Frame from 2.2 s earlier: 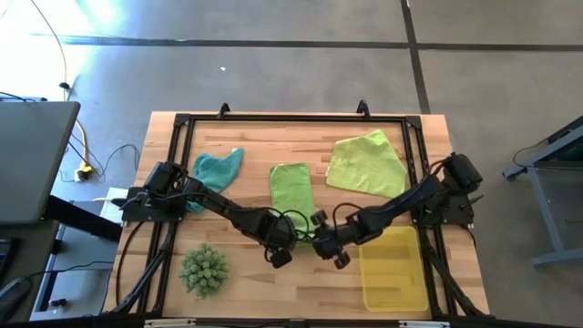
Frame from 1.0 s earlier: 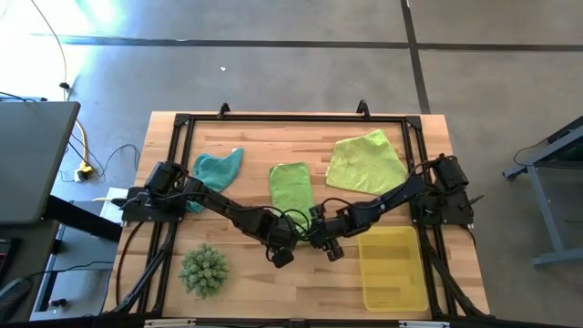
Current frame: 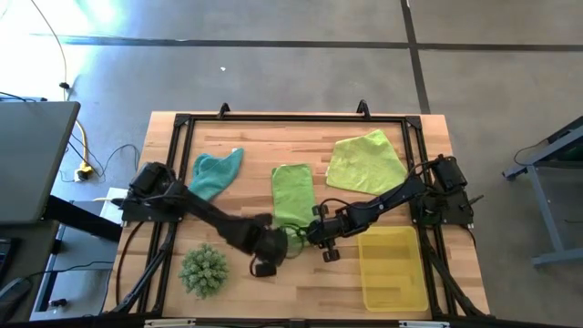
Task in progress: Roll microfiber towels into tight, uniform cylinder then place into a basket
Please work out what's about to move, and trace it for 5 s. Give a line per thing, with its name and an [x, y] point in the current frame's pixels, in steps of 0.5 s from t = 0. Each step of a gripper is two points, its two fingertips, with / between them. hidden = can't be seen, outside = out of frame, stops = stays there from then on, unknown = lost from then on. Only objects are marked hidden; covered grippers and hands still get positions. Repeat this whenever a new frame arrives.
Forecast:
green microfiber towel: [294, 205] [294, 205] [294, 206] [294, 210] [295, 214] [294, 222] [293, 220] [295, 227] stops
robot's left gripper: [275, 243]/[276, 248] [285, 241]/[285, 251] [284, 236]/[284, 245] [282, 256]/[282, 257] [282, 251]/[282, 252] [283, 269]/[283, 269] [282, 258]/[282, 259] [280, 268]/[280, 268] [283, 267]/[283, 267] [285, 267]/[285, 267] [288, 269]/[288, 270]
robot's right gripper: [316, 241]/[315, 235] [316, 242]/[315, 236] [316, 243]/[315, 237] [317, 247]/[316, 247] [318, 253]/[318, 253] [318, 257]/[318, 257] [317, 255]/[317, 255] [325, 247]/[322, 241] [319, 259]/[316, 255] [321, 271]/[312, 259] [317, 265]/[315, 261]

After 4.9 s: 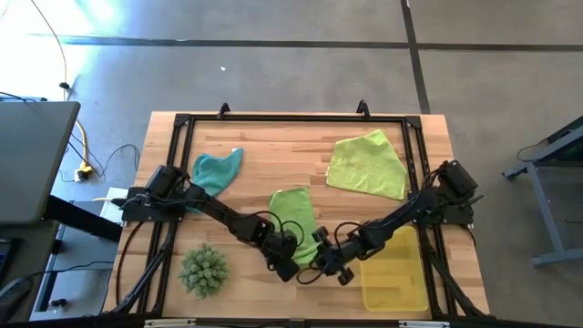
robot's left gripper: [287, 269]/[287, 269] [295, 275]/[297, 277] [294, 281]/[294, 285] [298, 264]/[298, 268] [299, 255]/[299, 260] [296, 251]/[296, 255] [294, 253]/[295, 257] [294, 255]/[294, 259] [293, 259]/[294, 263] [300, 275]/[299, 280] [296, 255]/[296, 268]
robot's right gripper: [317, 265]/[314, 259] [325, 267]/[325, 266] [323, 262]/[323, 262] [320, 245]/[320, 245] [321, 244]/[321, 244] [327, 244]/[326, 239] [328, 250]/[325, 245] [325, 249]/[318, 238] [327, 248]/[325, 243] [323, 254]/[323, 254] [323, 248]/[323, 248]

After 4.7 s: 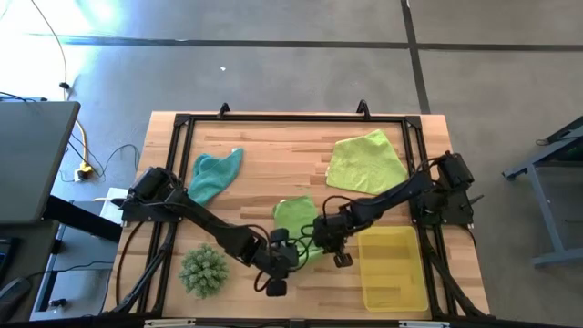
green microfiber towel: [299, 229] [300, 224] [301, 223] [301, 224] [298, 225] [294, 226] [288, 227] [286, 226] [286, 226] [286, 227] [288, 231]
robot's left gripper: [295, 264]/[295, 271] [297, 253]/[297, 265] [298, 253]/[299, 261] [293, 255]/[294, 258] [289, 258]/[290, 260] [290, 258]/[291, 259] [287, 258]/[288, 260] [284, 256]/[285, 257] [284, 255]/[285, 257] [281, 259]/[282, 264] [274, 259]/[276, 266]
robot's right gripper: [323, 252]/[323, 252] [325, 245]/[325, 245] [326, 246]/[326, 244] [331, 245]/[329, 239] [324, 250]/[321, 244] [322, 242]/[319, 235] [323, 244]/[318, 234] [324, 243]/[319, 233] [316, 250]/[311, 240] [313, 247]/[311, 242] [315, 253]/[315, 253]

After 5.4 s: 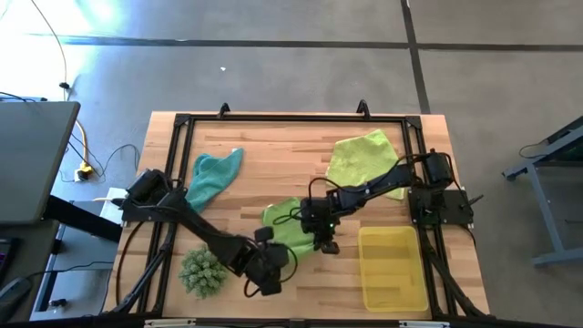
green microfiber towel: [290, 229] [289, 227] [288, 227] [289, 231] [290, 236] [289, 236] [289, 236] [289, 236] [289, 238] stops
robot's right gripper: [314, 248]/[314, 248] [313, 245]/[313, 244] [313, 245]/[312, 243] [317, 239]/[314, 235] [315, 250]/[312, 247] [318, 259]/[312, 251] [314, 252]/[309, 245] [316, 252]/[311, 244] [315, 249]/[315, 248] stops

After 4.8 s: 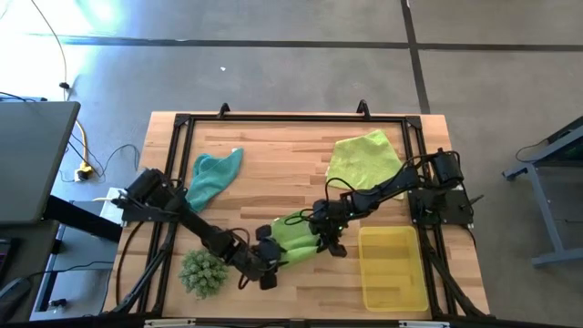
robot's right gripper: [317, 250]/[317, 250] [318, 252]/[315, 247] [321, 258]/[314, 252] [315, 253]/[310, 246] [313, 246]/[309, 238] [313, 246]/[310, 241] [313, 249]/[312, 249] [313, 243]/[312, 243] [311, 243]/[311, 239] [316, 233]/[313, 227] [332, 235]/[328, 229]

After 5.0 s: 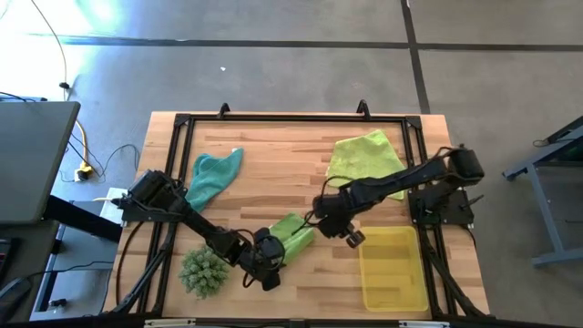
robot's right gripper: [332, 235]/[328, 229] [315, 243]/[311, 238] [310, 240]/[305, 231] [312, 241]/[307, 234] [311, 237]/[310, 237] [311, 237]/[311, 237] [311, 236]/[311, 236] [310, 235]/[309, 234] [309, 224]/[305, 216] [312, 245]/[305, 239] [302, 236]/[296, 230]

